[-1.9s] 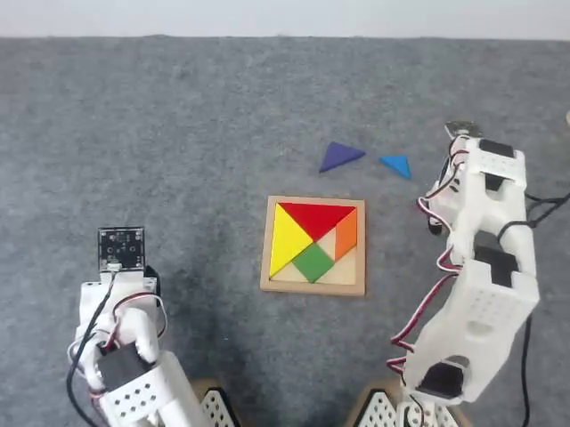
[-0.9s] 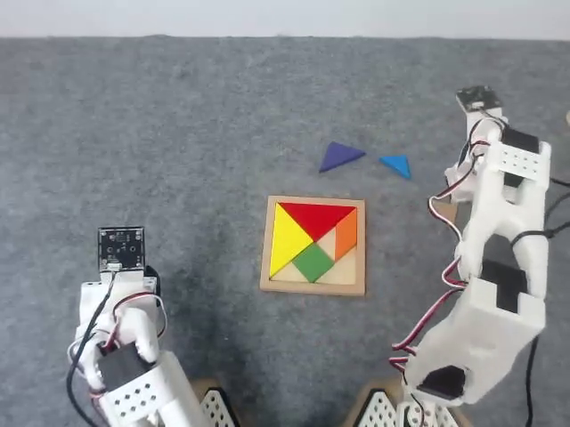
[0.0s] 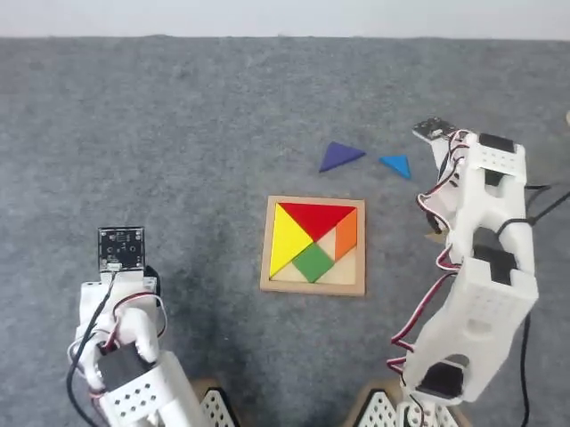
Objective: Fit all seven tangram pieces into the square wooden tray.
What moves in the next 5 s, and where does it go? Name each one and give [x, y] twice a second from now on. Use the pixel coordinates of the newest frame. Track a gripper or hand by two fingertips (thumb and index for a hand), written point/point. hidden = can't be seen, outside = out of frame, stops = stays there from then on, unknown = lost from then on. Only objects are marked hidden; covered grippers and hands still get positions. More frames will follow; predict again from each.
small tan wooden triangle: [443, 237] hidden hidden hidden hidden hidden hidden hidden [232, 83] stops
left gripper: [130, 275]/[145, 273] [130, 275]/[145, 273] [130, 275]/[145, 273] [130, 275]/[145, 273] [130, 275]/[145, 273] [130, 275]/[145, 273] [130, 275]/[145, 273] [130, 275]/[145, 273] [130, 275]/[145, 273] [134, 264]/[148, 263] [159, 259]/[172, 261]
right gripper: [440, 233]/[463, 221] [444, 251]/[463, 235] [442, 254]/[460, 239] [431, 239]/[446, 225] [419, 223]/[433, 211] [426, 239]/[440, 226] [415, 243]/[426, 231] [387, 235]/[396, 223] [360, 226]/[365, 216] [407, 228]/[416, 222] [418, 252]/[428, 249]

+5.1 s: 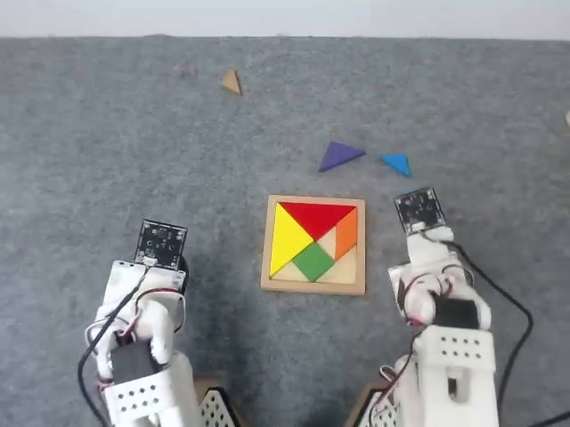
small tan wooden triangle: [232, 83] [232, 83] [232, 83] [232, 83] [232, 83] [232, 83] [232, 83] hidden hidden [416, 247] [419, 247]
left gripper: [165, 259]/[178, 261] [168, 259]/[181, 262] [174, 262]/[187, 265] [181, 265]/[193, 268] [183, 266]/[196, 270] stops
right gripper: [418, 258]/[427, 255] [432, 264]/[442, 263] [438, 271]/[449, 271] [440, 280]/[451, 280] stops
human hand: outside outside outside outside outside [47, 193]/[52, 137] [216, 130]/[217, 84] [240, 126]/[233, 109] [342, 208]/[359, 193] [396, 234]/[424, 219] outside

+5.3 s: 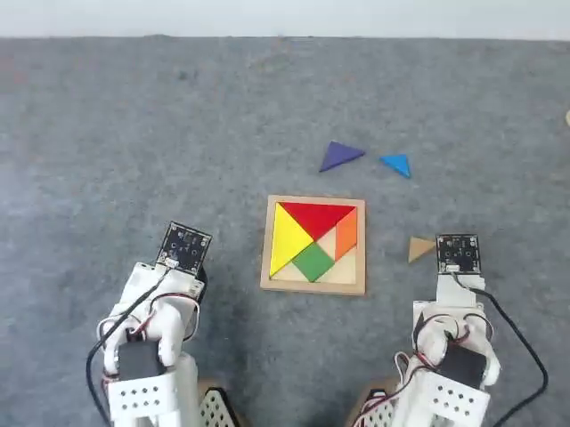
left gripper: [185, 266]/[198, 270] [185, 266]/[198, 270] [185, 266]/[198, 270] [185, 265]/[198, 269] [186, 264]/[198, 268] [186, 264]/[199, 267] [177, 265]/[190, 267] [165, 266]/[178, 268] stops
right gripper: [441, 284]/[452, 284] [441, 284]/[452, 284] [441, 284]/[452, 284] [436, 284]/[448, 283] [430, 284]/[444, 282] [424, 284]/[439, 281] [425, 282]/[438, 280] [425, 283]/[438, 280] [425, 284]/[438, 281] [430, 289]/[443, 286] [433, 290]/[446, 287]

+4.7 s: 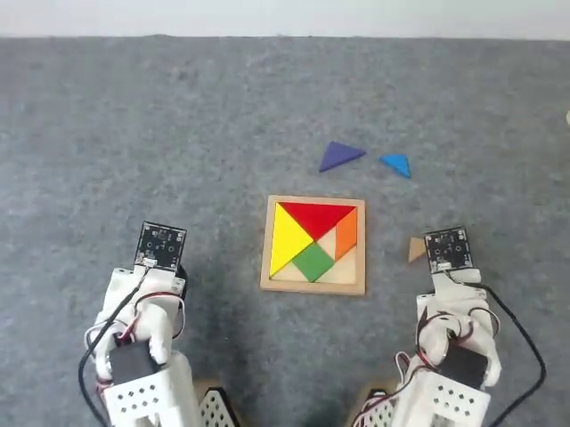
right gripper: [434, 290]/[447, 287] [432, 290]/[445, 287] [444, 287]/[460, 285] [445, 205]/[463, 194] [422, 231]/[445, 227] [410, 236]/[435, 239] [409, 231]/[433, 240] [408, 233]/[432, 245] [408, 238]/[431, 250] [407, 243]/[430, 256] [426, 236]/[447, 250]

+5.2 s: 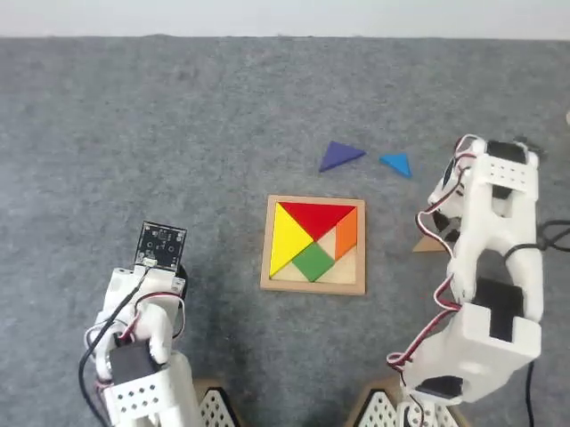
right gripper: [439, 230]/[458, 246] [409, 243]/[436, 253] [409, 252]/[438, 251] [414, 246]/[438, 247] [418, 238]/[438, 247] [418, 238]/[437, 248] [424, 241]/[442, 254] [417, 238]/[434, 252] [419, 240]/[435, 255] [420, 240]/[436, 256] [416, 230]/[434, 244]

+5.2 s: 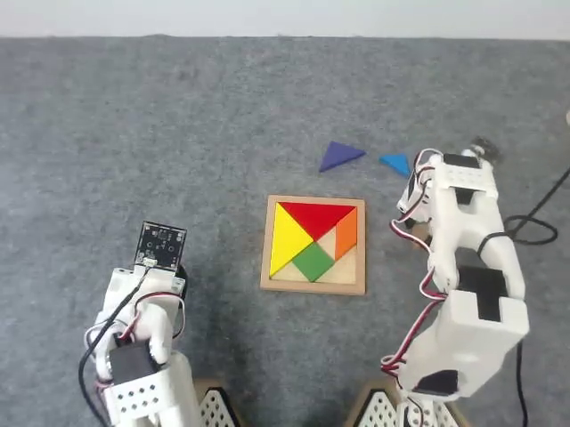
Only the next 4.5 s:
small tan wooden triangle: [423, 235] [388, 221] hidden hidden [330, 246] stops
right gripper: [415, 227]/[433, 240] [370, 220]/[391, 220] [315, 239]/[334, 228] [317, 241]/[337, 232] [320, 243]/[340, 236] [332, 235]/[353, 229] [354, 217]/[376, 212] [376, 200]/[399, 195] [389, 185]/[411, 176] [391, 181]/[413, 165]

